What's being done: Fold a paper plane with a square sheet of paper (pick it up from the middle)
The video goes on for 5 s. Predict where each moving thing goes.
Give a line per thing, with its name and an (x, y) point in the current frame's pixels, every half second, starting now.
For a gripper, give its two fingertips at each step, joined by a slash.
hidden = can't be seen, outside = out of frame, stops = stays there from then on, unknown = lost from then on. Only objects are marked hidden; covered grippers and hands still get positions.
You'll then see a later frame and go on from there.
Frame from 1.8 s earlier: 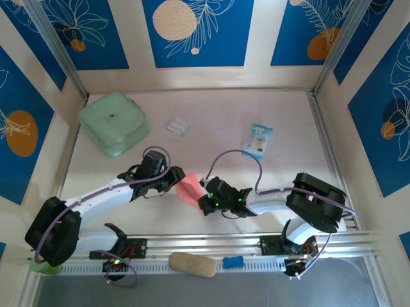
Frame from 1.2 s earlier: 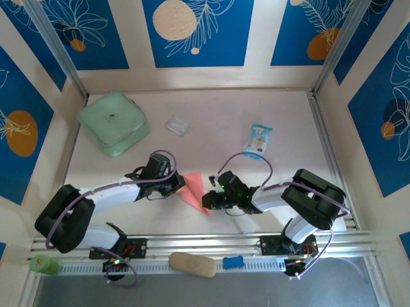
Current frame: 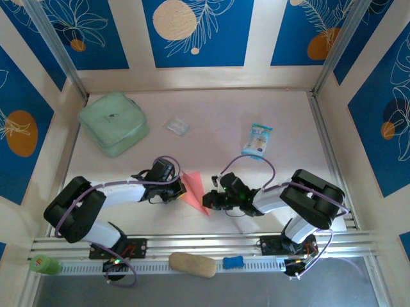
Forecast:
robot's left gripper: (185, 192)/(185, 192) (185, 192)/(185, 191) (193, 183)/(193, 183) (197, 186)/(197, 186) (199, 186)/(199, 186) stops
robot's right gripper: (202, 202)/(203, 202) (202, 202)/(203, 202) (202, 201)/(202, 201) (203, 201)/(203, 201) (203, 201)/(203, 201) (203, 201)/(203, 201) (203, 204)/(205, 205) (205, 207)/(206, 207) (207, 209)/(208, 209) (209, 212)/(211, 213) (210, 213)/(211, 213)

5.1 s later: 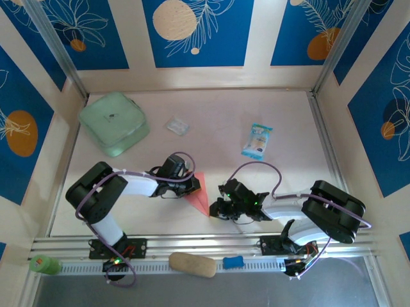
robot's right gripper: (210, 213)/(211, 213) (210, 214)/(211, 215) (213, 217)/(215, 218) (206, 202)/(206, 202) (200, 204)/(200, 204) (202, 207)/(202, 207) (205, 211)/(205, 211) (210, 216)/(211, 216) (220, 221)/(221, 221) (209, 202)/(210, 202) (206, 205)/(206, 205)

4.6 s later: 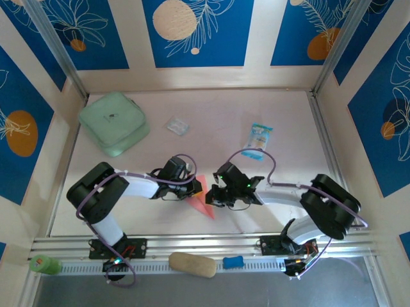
robot's left gripper: (202, 190)/(202, 190) (202, 190)/(202, 190) (203, 188)/(203, 188) (205, 196)/(205, 196) (206, 195)/(206, 195) (205, 194)/(205, 194) (203, 190)/(203, 190) (201, 186)/(201, 186) (198, 181)/(198, 181) (193, 175)/(193, 175) (190, 169)/(190, 169)

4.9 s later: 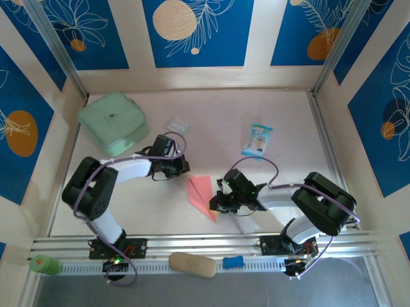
robot's left gripper: (189, 170)/(189, 170) (201, 183)/(201, 183) stops
robot's right gripper: (210, 208)/(210, 208) (210, 208)/(210, 208) (206, 201)/(206, 201) (203, 200)/(203, 200) (214, 214)/(214, 214) (206, 201)/(207, 201) (214, 220)/(215, 220) (224, 216)/(228, 217) (225, 215)/(233, 219) (222, 217)/(229, 221) (219, 218)/(225, 222)

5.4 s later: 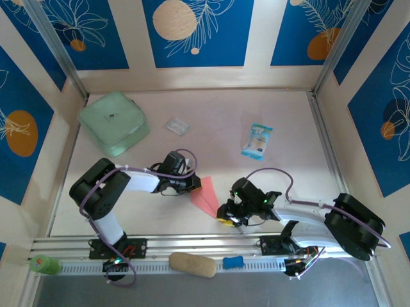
pink folded paper: (206, 197) (206, 196) (207, 195) (211, 191) (229, 178) (230, 179) (214, 187) (210, 188) (210, 188) (211, 189) (212, 192)
robot's left gripper: (201, 186)/(201, 186) (201, 186)/(201, 186) (201, 186)/(201, 186) (195, 180)/(201, 177) (176, 175)/(185, 172) (155, 176)/(165, 172) (146, 179)/(157, 174) (155, 180)/(164, 176) (170, 181)/(174, 179) (171, 181)/(175, 179) (178, 180)/(180, 179)
robot's right gripper: (218, 218)/(223, 221) (215, 212)/(220, 215) (215, 208)/(218, 210) (220, 205)/(220, 205) (233, 190)/(233, 190) (237, 190)/(237, 190) (214, 201)/(217, 200) (216, 192)/(223, 192) (215, 195)/(216, 195) (210, 197)/(211, 198) (214, 194)/(216, 196)

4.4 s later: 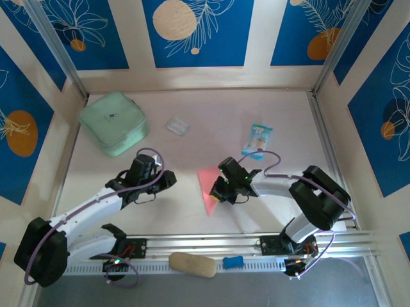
robot's left gripper: (170, 181)/(175, 179) (175, 180)/(178, 179) (203, 189)/(203, 189) (206, 193)/(206, 192) (205, 195)/(205, 195) stops
robot's right gripper: (213, 196)/(214, 197) (212, 197)/(213, 198) (227, 197)/(229, 199) (225, 196)/(230, 199) (223, 199)/(229, 203) (219, 194)/(225, 198) (221, 196)/(227, 201) (220, 195)/(224, 199) (220, 190)/(224, 193) (217, 186)/(220, 189) (218, 187)/(218, 188)

